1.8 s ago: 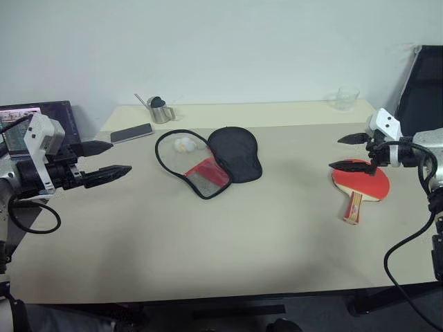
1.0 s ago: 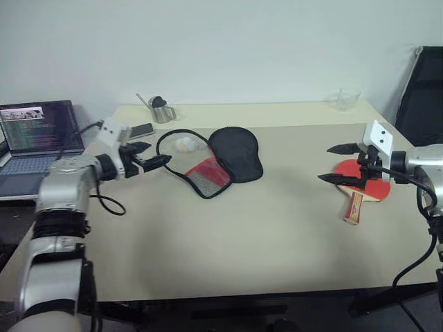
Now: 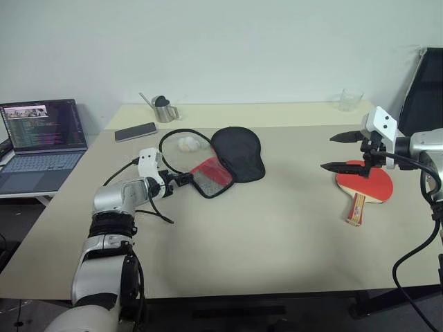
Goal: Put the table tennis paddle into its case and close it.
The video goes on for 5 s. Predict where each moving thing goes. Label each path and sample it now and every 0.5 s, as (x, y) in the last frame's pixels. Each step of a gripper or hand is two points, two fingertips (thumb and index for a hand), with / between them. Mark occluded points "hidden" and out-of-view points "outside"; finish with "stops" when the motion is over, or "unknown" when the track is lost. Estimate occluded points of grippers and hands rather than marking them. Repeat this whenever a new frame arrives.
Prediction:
red and black paddle case: (213, 160) (213, 160) (222, 158) (235, 167) (245, 176) (246, 176) (244, 170) (238, 165) (232, 165) stops
white plush zipper charm: (188, 145) (188, 145) (193, 143) (202, 147) (210, 150) stops
left gripper: (183, 178)/(194, 176) (197, 177)/(207, 172) (206, 173)/(209, 169) (218, 183)/(221, 181) (223, 194)/(226, 193) (218, 191)/(221, 190) (212, 182)/(215, 180) (205, 177)/(209, 176) (196, 174)/(210, 178) (172, 174)/(186, 190) (190, 166)/(199, 191)
right gripper: (330, 140)/(320, 165) (331, 139)/(322, 166) (335, 139)/(325, 167) (336, 141)/(326, 168) (338, 143)/(328, 170) (339, 144)/(328, 170) (338, 145)/(327, 171) (337, 145)/(327, 171) (334, 143)/(324, 169) (360, 160)/(339, 174) (372, 183)/(350, 191)

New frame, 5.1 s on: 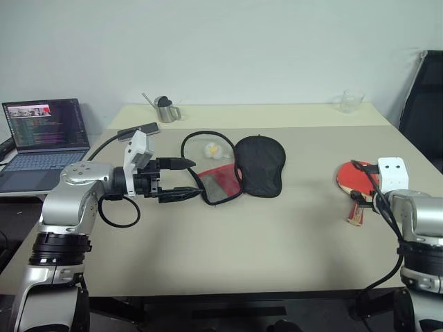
red and black paddle case: (233, 165) (230, 166) (230, 166) (230, 166) (230, 166) (223, 167) (222, 167) (219, 167) stops
red table tennis paddle: (364, 188) (361, 186) (360, 186) (355, 185) (354, 181) (316, 158) (254, 146) (241, 152) (242, 156) stops
white plush zipper charm: (213, 151) (210, 151) (209, 151) (209, 151) (209, 151) (203, 152) (201, 152) stops
left gripper: (196, 164)/(204, 190) (199, 162)/(207, 188) (199, 165)/(208, 191) (197, 166)/(207, 191) (196, 164)/(207, 189) (191, 162)/(202, 186) (180, 166)/(194, 190) (176, 168)/(191, 193) stops
right gripper: (374, 188)/(352, 194) (367, 197)/(346, 197) (361, 201)/(342, 197) (352, 199)/(342, 197) (354, 194)/(345, 194) (323, 174)/(314, 173) (264, 162)/(255, 163) (251, 167)/(242, 168) (251, 171)/(241, 173) (251, 172)/(241, 174) (254, 174)/(239, 175)

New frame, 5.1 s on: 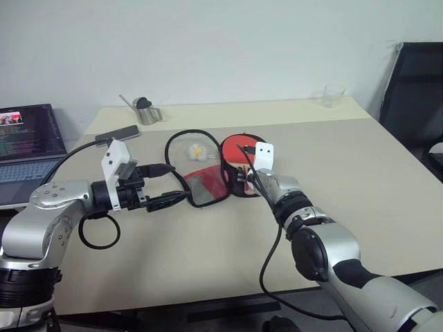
red and black paddle case: (218, 166) (218, 166) (224, 163) (228, 164) (228, 164) (228, 164) (228, 164) (237, 164) (237, 164) (239, 162) (259, 157)
red table tennis paddle: (244, 158) (244, 158) (250, 156) (254, 156) (254, 158) (252, 158) (252, 158) (260, 158) stops
white plush zipper charm: (198, 152) (198, 152) (199, 151) (198, 151) (198, 151) (198, 151) (198, 151) (208, 151) stops
left gripper: (176, 168)/(190, 193) (175, 167)/(190, 192) (175, 168)/(190, 193) (175, 167)/(190, 192) (175, 167)/(190, 192) (172, 166)/(188, 190) (148, 159)/(167, 177) (161, 163)/(182, 169) (170, 173)/(183, 169) (192, 172)/(204, 172) (227, 154)/(239, 151)
right gripper: (255, 174)/(239, 175) (252, 176)/(242, 176) (254, 174)/(246, 174) (256, 173)/(248, 173) (258, 174)/(244, 174) (260, 165)/(235, 164) (269, 160)/(249, 167) (253, 166)/(239, 182) (254, 165)/(239, 181) (256, 160)/(242, 178) (283, 137)/(265, 151)

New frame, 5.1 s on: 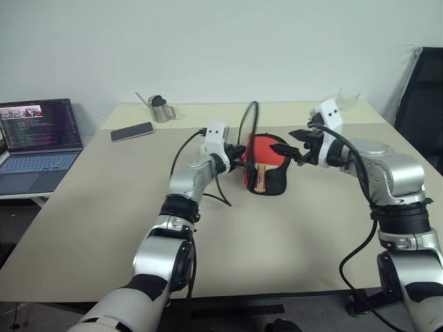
red and black paddle case: (263, 156) (264, 162) (264, 162) (263, 162) (259, 162) (256, 162) (254, 164) (257, 175) (261, 200) (262, 217) (262, 222)
red table tennis paddle: (263, 158) (263, 158) (263, 158) (262, 158) (257, 159) (254, 159) (252, 162) (255, 171) (258, 195) (259, 211) (259, 214)
white plush zipper charm: (209, 151) (209, 151) hidden (208, 151) (203, 152) (201, 153) (201, 153) (207, 153) (220, 161) (221, 172) (223, 175)
left gripper: (234, 150)/(246, 147) (247, 163)/(258, 165) (233, 146)/(242, 145) (204, 165)/(210, 170) (185, 168)/(197, 185) (177, 169)/(193, 191) (178, 169)/(194, 191) (180, 168)/(196, 190) (185, 167)/(199, 189) (188, 166)/(202, 189) (189, 166)/(203, 189)
right gripper: (289, 133)/(269, 145) (303, 130)/(282, 139) (295, 166)/(276, 166) (286, 183)/(275, 179) (278, 184)/(269, 177) (267, 185)/(261, 178) (257, 185)/(254, 179) (263, 197)/(261, 193) (271, 231)/(268, 227) (276, 254)/(273, 250) (277, 261)/(274, 256)

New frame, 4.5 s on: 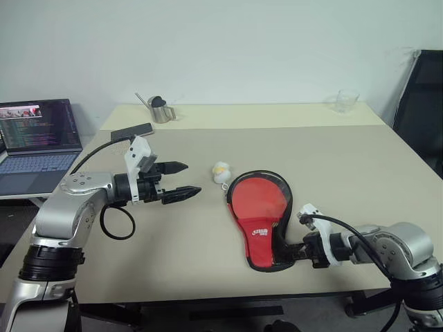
white plush zipper charm: (221, 172) (223, 175) (224, 176) (225, 176) (226, 176) (223, 176) (222, 176) hidden hidden hidden (260, 163)
white VR controller: hidden hidden hidden hidden hidden hidden hidden hidden (30, 146) (52, 151) (80, 164)
left gripper: (188, 166)/(202, 189) (189, 166)/(203, 189) (191, 165)/(205, 187) (196, 157)/(213, 175) (202, 150)/(221, 163) (211, 162)/(229, 172) (218, 175)/(232, 181) (221, 178)/(231, 182) (223, 177)/(229, 180) (238, 174)/(241, 177) (256, 171)/(260, 174)
right gripper: (276, 254)/(273, 250) (277, 261)/(274, 256) (277, 259)/(272, 256) (269, 225)/(257, 228) (261, 191)/(242, 201) (257, 193)/(238, 203) (256, 199)/(238, 210) (256, 203)/(238, 216) (256, 209)/(238, 224) (258, 213)/(241, 231) (262, 217)/(244, 236)
hand on the left: outside outside outside outside outside outside outside outside (37, 146)/(24, 129) (58, 157)/(54, 133) (80, 178)/(91, 147)

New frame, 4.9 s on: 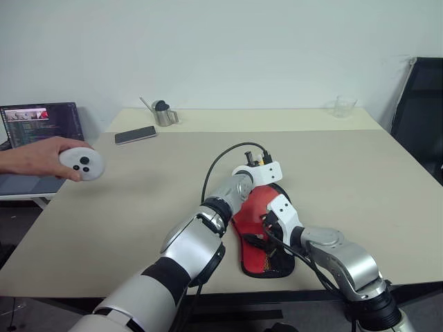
white plush zipper charm: (260, 163) hidden hidden hidden (262, 172) (262, 172) (261, 172) (256, 170) (253, 169) (269, 163) (278, 163)
white VR controller: (80, 164) hidden hidden hidden hidden hidden hidden hidden hidden (1, 182) (3, 184)
left gripper: (256, 171)/(259, 174) (258, 169)/(262, 176) (260, 168)/(266, 178) (256, 161)/(260, 182) (256, 171)/(256, 197) (259, 190)/(276, 213) (258, 193)/(277, 210) (256, 192)/(275, 208) stops
right gripper: (261, 217)/(243, 236) (264, 216)/(248, 235) (267, 215)/(253, 235) (282, 205)/(274, 230) (298, 165)/(287, 183) (290, 146)/(271, 153) (275, 161)/(258, 162) (265, 167)/(254, 168) (256, 172)/(250, 173) (272, 167)/(265, 167) (298, 164)/(287, 165)
hand on the left: (80, 178)/(91, 147) outside outside outside outside outside outside outside outside (2, 199)/(16, 198) (3, 201)/(19, 199)

